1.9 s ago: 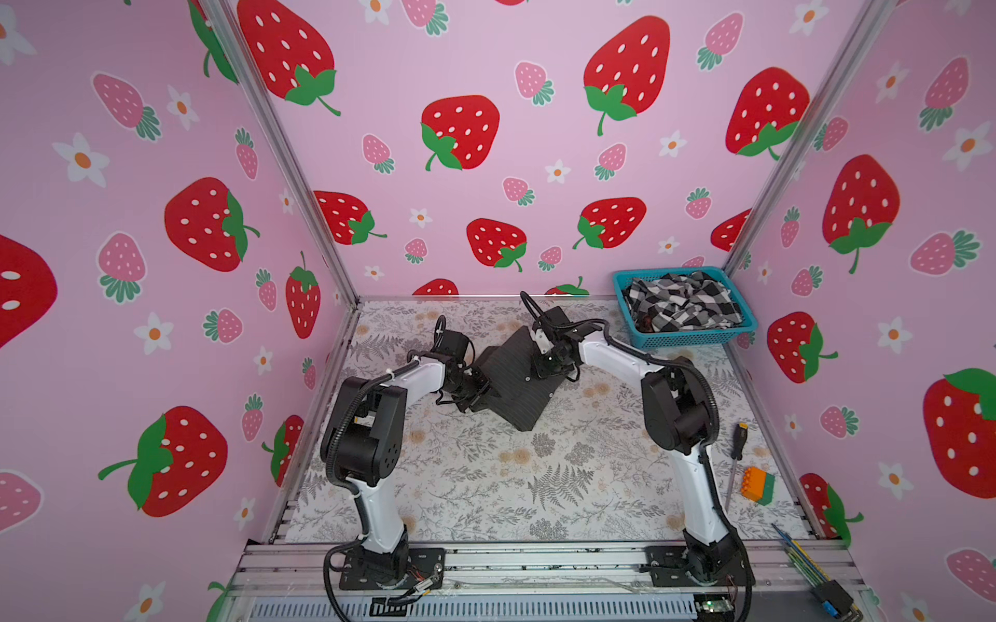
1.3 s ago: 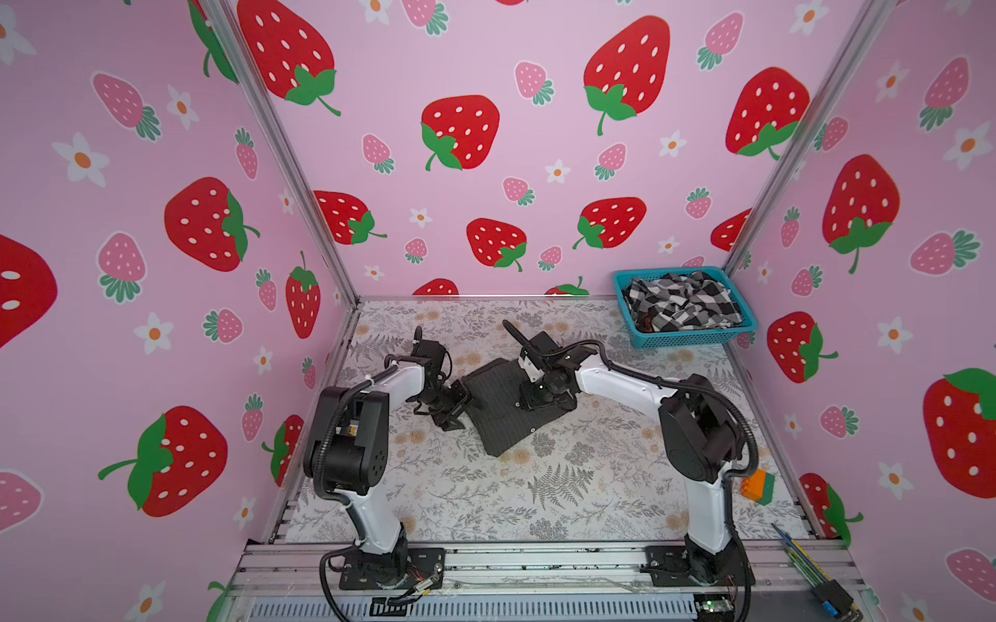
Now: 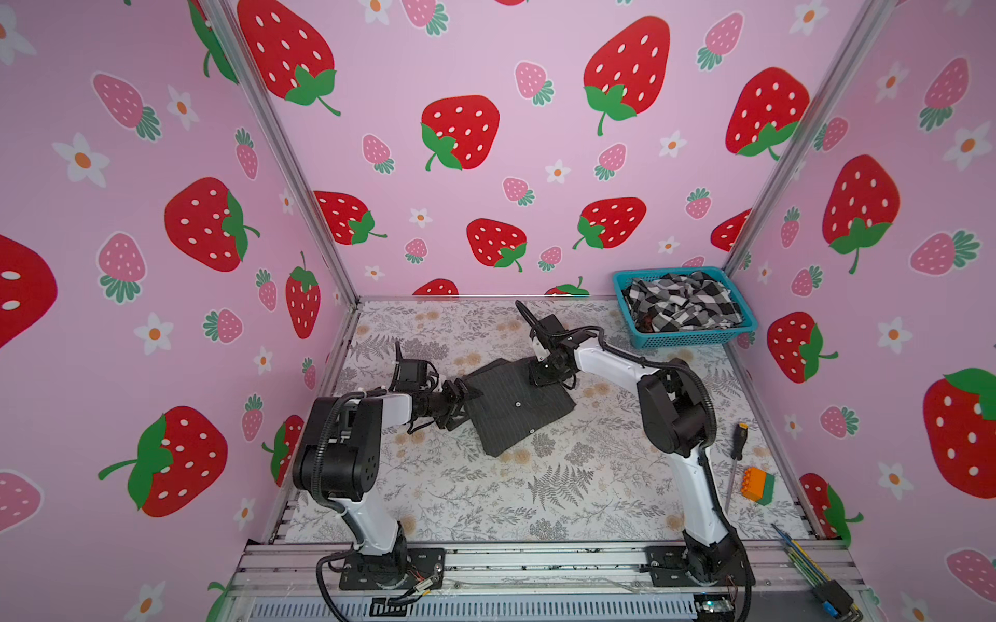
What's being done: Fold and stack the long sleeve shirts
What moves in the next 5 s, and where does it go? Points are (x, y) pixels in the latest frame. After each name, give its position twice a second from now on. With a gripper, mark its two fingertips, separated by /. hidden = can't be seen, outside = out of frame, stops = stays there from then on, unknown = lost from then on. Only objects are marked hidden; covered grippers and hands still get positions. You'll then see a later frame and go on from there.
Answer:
dark grey folded shirt: (514, 404) (511, 404) (508, 404) (490, 404) (467, 388) (471, 375) (530, 408) (521, 402) (475, 404) (482, 423) (498, 418)
robot's left gripper: (471, 416)/(482, 395) (478, 400)/(483, 389) (475, 399)/(475, 398) (455, 384)/(456, 383) (448, 368)/(449, 368) (486, 371)/(487, 371) (568, 405)/(569, 405) (528, 375)/(529, 375) (498, 377)/(499, 376) (512, 407)/(514, 407) (532, 392)/(569, 385)
robot's right gripper: (530, 382)/(542, 379) (530, 383)/(541, 381) (532, 368)/(546, 365) (546, 377)/(561, 376) (465, 404)/(477, 403) (566, 377)/(580, 381) (638, 402)/(653, 409) (572, 433)/(582, 435) (476, 384)/(479, 385) (557, 367)/(568, 372) (583, 392)/(603, 394)

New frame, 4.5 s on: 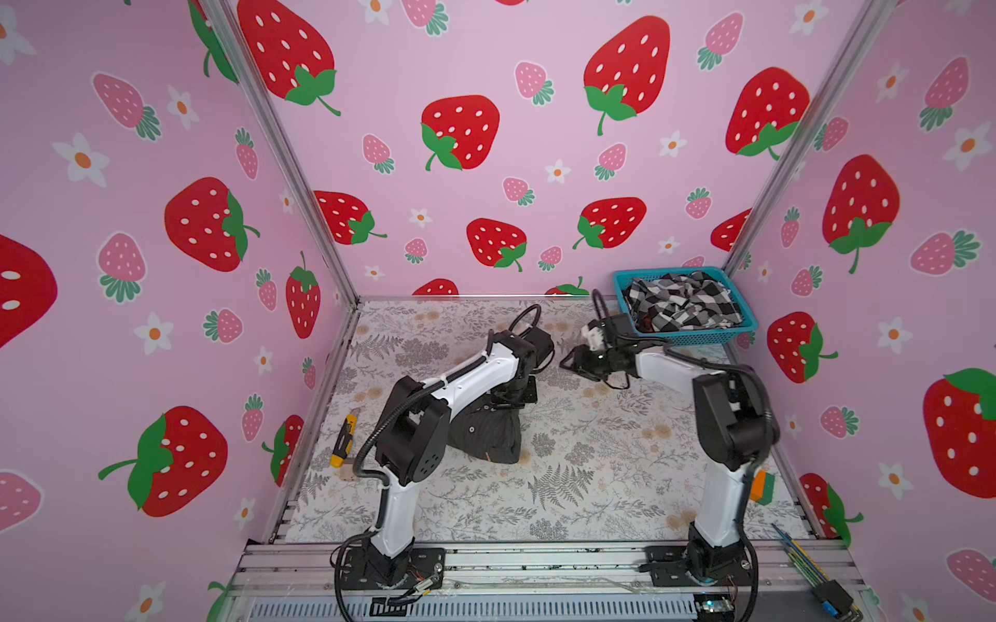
dark grey folded shirt: (482, 423) (498, 418) (498, 418) (498, 418) (512, 425) (533, 433) (538, 433) (535, 429) stops
robot's left gripper: (512, 407)/(514, 407) (532, 392)/(569, 385) (434, 417)/(466, 397) (450, 412)/(464, 403) (466, 411)/(487, 400) (473, 426)/(501, 414) (496, 439)/(503, 436) (482, 426)/(504, 417) (511, 443)/(511, 443) (505, 443)/(508, 442) (508, 422)/(509, 421)
robot's right gripper: (556, 367)/(568, 372) (583, 392)/(603, 394) (522, 402)/(545, 401) (523, 397)/(526, 397) (555, 407)/(556, 407) (569, 417)/(589, 424) (577, 437)/(587, 439) (569, 390)/(591, 390) (549, 439)/(558, 439) (556, 441)/(564, 442) (546, 380)/(555, 381)

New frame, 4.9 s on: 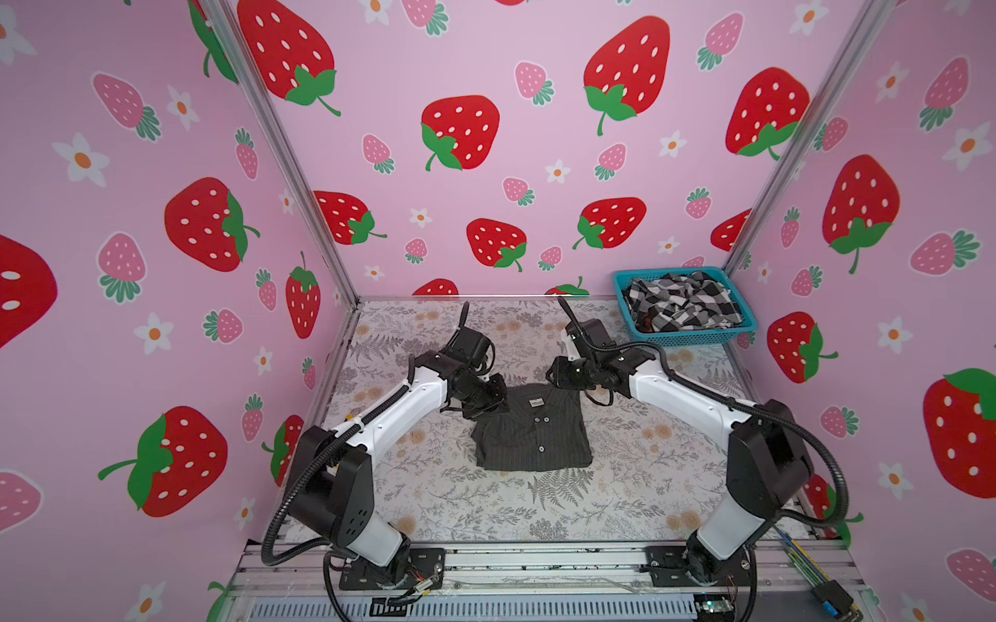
dark grey folded shirt: (532, 428) (532, 428) (532, 428) (532, 428) (532, 428) (529, 423) (508, 412) (475, 395) stops
robot's left gripper: (507, 411)/(509, 410) (507, 445)/(507, 445) (500, 451)/(508, 446) (461, 426)/(488, 409) (468, 470)/(494, 448) (482, 460)/(488, 455) (463, 419)/(463, 419) (418, 403)/(426, 398) (416, 421)/(438, 404) (420, 441)/(444, 417) (426, 445)/(440, 421)
robot's right gripper: (546, 377)/(556, 378) (552, 420)/(555, 420) (553, 418)/(555, 418) (561, 413)/(577, 412) (577, 455)/(584, 455) (572, 451)/(577, 452) (581, 405)/(597, 407) (590, 411)/(605, 414) (559, 419)/(572, 419) stops

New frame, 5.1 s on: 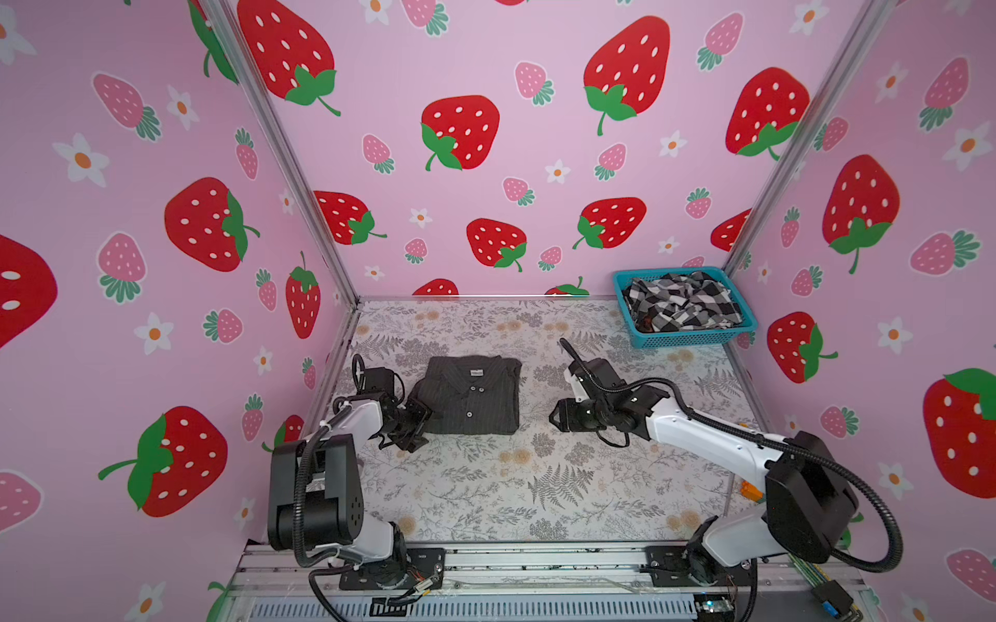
dark grey folded shirt: (468, 395) (472, 392) (465, 397) (468, 392) (435, 384) (401, 376) (389, 371) (386, 370) (381, 370) (378, 369) (373, 367)
robot's left gripper: (428, 440)/(440, 418) (437, 426)/(446, 409) (422, 439)/(436, 419) (427, 416)/(431, 410) (391, 390)/(392, 388) (351, 392)/(352, 390) (349, 387)/(349, 379) (376, 385)/(397, 361) (454, 387)/(461, 385) (428, 399)/(433, 397) (419, 396)/(431, 391)

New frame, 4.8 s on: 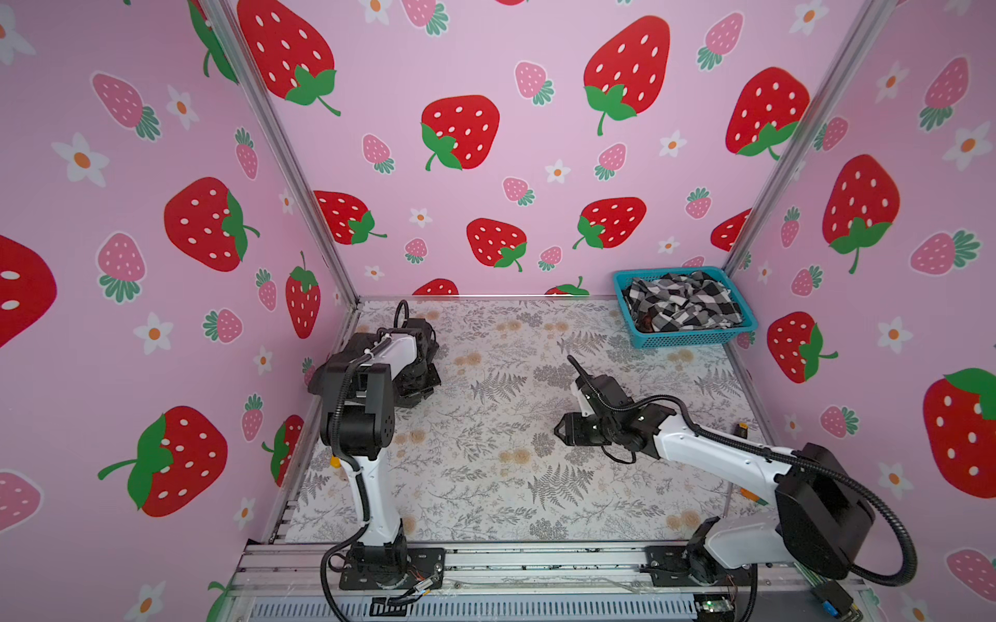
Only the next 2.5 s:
robot's left gripper: (421, 399)/(425, 398) (421, 366)/(443, 357) (355, 414)/(390, 396) (360, 416)/(396, 399) (392, 394)/(426, 387) (396, 388)/(432, 383)
robot's right gripper: (555, 432)/(570, 433) (585, 396)/(605, 399) (658, 382)/(698, 397) (693, 398)/(734, 418) (666, 387)/(706, 393) (660, 376)/(699, 380)

